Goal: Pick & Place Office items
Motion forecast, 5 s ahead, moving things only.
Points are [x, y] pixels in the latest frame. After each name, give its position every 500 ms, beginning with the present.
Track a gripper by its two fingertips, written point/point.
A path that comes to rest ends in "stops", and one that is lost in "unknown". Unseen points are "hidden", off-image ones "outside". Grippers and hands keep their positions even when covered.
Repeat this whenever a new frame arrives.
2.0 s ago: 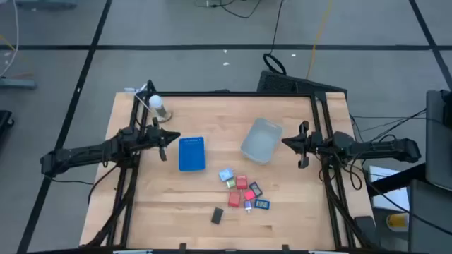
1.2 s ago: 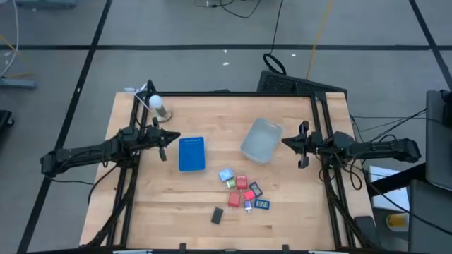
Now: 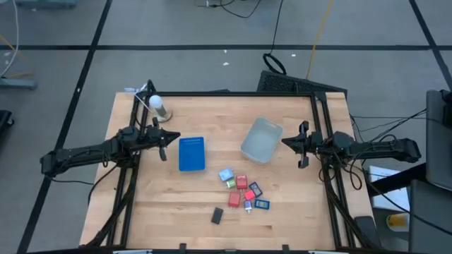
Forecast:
robot's right gripper: [281, 142]/[281, 142] [281, 142]/[281, 142] [281, 142]/[281, 142] [281, 142]/[281, 142] [282, 142]/[282, 142] [280, 144]/[280, 144] [279, 145]/[279, 145] [279, 146]/[279, 146] [278, 149]/[278, 149] [272, 145]/[272, 144] [261, 155]/[261, 155]

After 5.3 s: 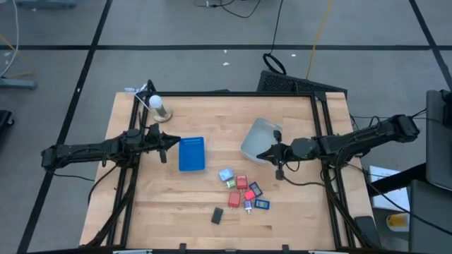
pink charger cube: [249, 195] [249, 195] [249, 195] [249, 195] [249, 195] [249, 195] [248, 195] [248, 192] [247, 189] [257, 171] [271, 149]
robot's right gripper: [257, 156]/[257, 156] [250, 166]/[250, 165] [247, 180]/[247, 179] [250, 194]/[247, 181] [251, 198]/[248, 186] [250, 200]/[247, 188] [249, 200]/[246, 189] [247, 200]/[244, 190] [242, 195]/[240, 188] [256, 174]/[255, 166] [271, 146]/[271, 139]

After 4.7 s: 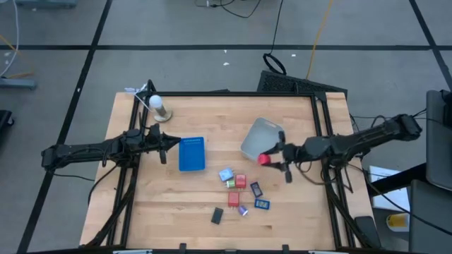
pink charger cube: [264, 159] [276, 142] [284, 135] [282, 132] [280, 130] [272, 129] [269, 135] hidden hidden [267, 140] [267, 140]
robot's right gripper: [263, 161]/[262, 154] [275, 143]/[275, 136] [283, 138]/[284, 131] [282, 138]/[283, 132] [277, 132]/[279, 125] [268, 131]/[270, 125] [264, 138]/[266, 132] [262, 141]/[264, 136] [261, 142]/[265, 135] [261, 138]/[264, 130] [268, 134]/[269, 128]

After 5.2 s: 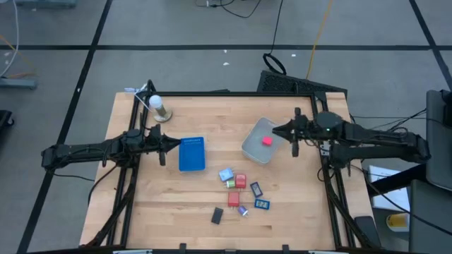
robot's left gripper: [181, 142]/[181, 143] [181, 142]/[181, 143] [181, 142]/[181, 143] [181, 138]/[181, 139] [180, 135]/[180, 136] [188, 138]/[188, 139] [208, 155]/[208, 156] [216, 190]/[216, 193] [221, 196]/[217, 213] [219, 205]/[214, 223] [223, 205]/[217, 222]
robot's right gripper: [274, 130]/[275, 129] [287, 132]/[287, 132] [290, 136]/[290, 136] [286, 141]/[286, 141] stops

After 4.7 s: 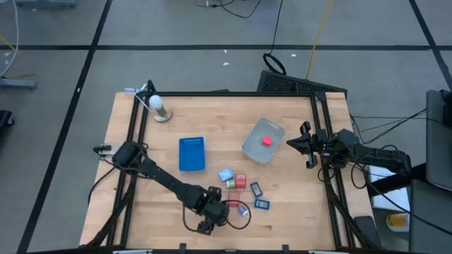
black rectangular eraser: hidden hidden hidden [215, 204] [205, 181] [194, 157] [185, 139] [181, 142] [178, 145] stops
robot's left gripper: [220, 205]/[215, 224] [222, 208]/[217, 221] [221, 205]/[216, 218] [224, 193]/[221, 209] [214, 168]/[214, 185] [203, 148]/[205, 166] [181, 126]/[186, 142] [178, 130]/[181, 145] [179, 137]/[179, 152] [179, 141]/[180, 155] [180, 143]/[180, 157]

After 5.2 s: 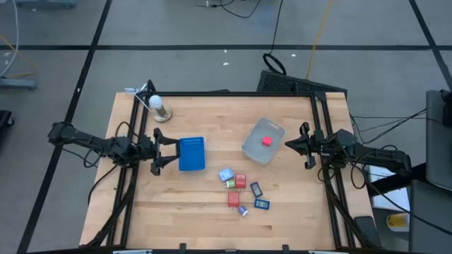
black rectangular eraser: [178, 149] [177, 139] [189, 147] hidden hidden hidden hidden hidden [194, 153] stops
robot's left gripper: [179, 142]/[179, 156] [179, 132]/[181, 145] [189, 141]/[192, 154] [193, 144]/[196, 156] [192, 146]/[195, 157] [192, 147]/[196, 158] [192, 146]/[197, 158] [192, 146]/[197, 159] [194, 142]/[199, 157] [200, 138]/[203, 149] [194, 152]/[194, 153]

